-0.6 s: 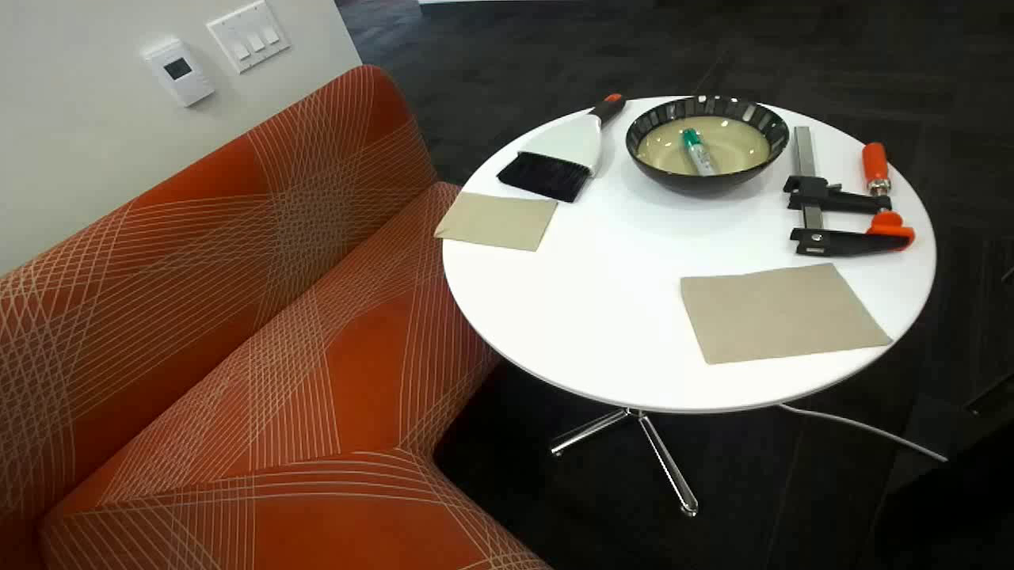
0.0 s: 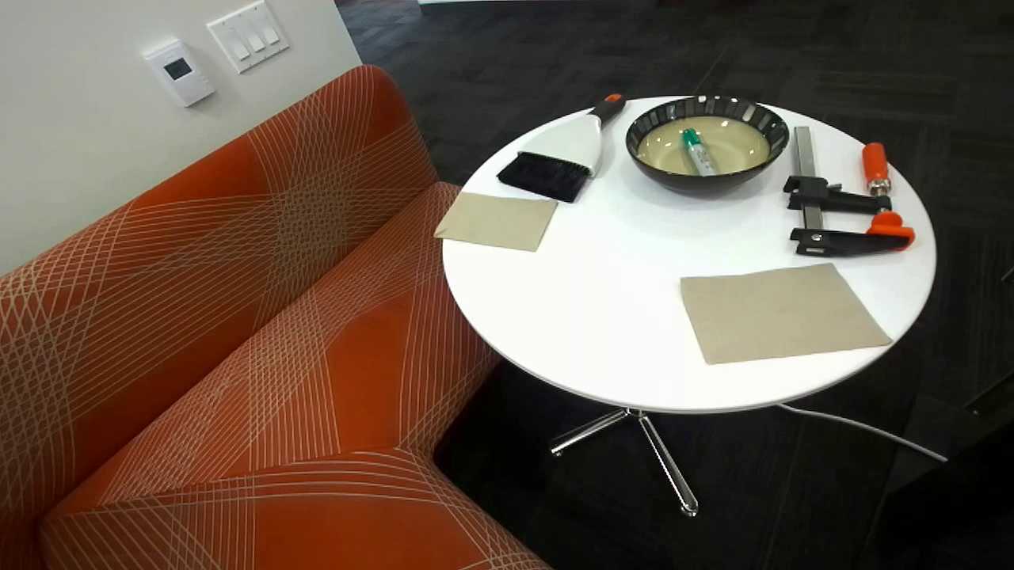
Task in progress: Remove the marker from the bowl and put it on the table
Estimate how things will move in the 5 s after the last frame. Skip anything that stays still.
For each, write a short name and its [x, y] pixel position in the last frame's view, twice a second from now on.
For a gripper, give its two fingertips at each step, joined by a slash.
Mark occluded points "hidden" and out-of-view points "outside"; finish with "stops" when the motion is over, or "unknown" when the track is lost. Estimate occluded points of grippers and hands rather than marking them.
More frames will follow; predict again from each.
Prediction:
gripper: outside outside outside outside outside outside outside [796, 37]/[716, 52] [766, 93]/[695, 110] [746, 119]/[680, 135] [739, 130]/[675, 145]

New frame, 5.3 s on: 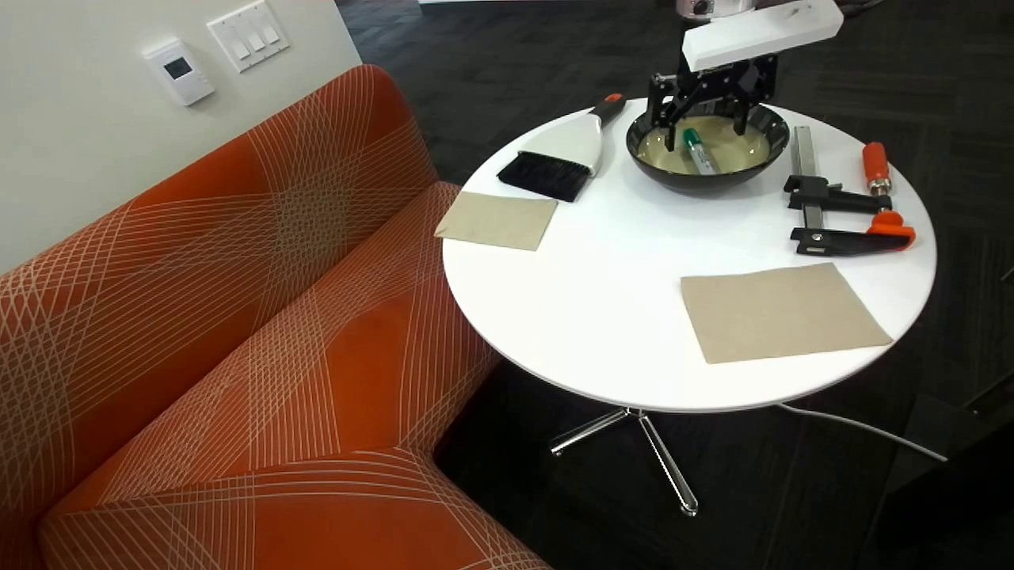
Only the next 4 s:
green-capped gray marker: [699, 152] [699, 152] [703, 153] [703, 148] [691, 126] [678, 112] [647, 194] [622, 256] [613, 271]
gripper: [737, 132]/[674, 147] [733, 140]/[678, 154] [711, 150]/[692, 155] [713, 138]/[696, 143] [709, 79]/[689, 84] [675, 104]/[655, 111] [641, 200]/[622, 210] [611, 243]/[595, 253] [603, 236]/[565, 258]

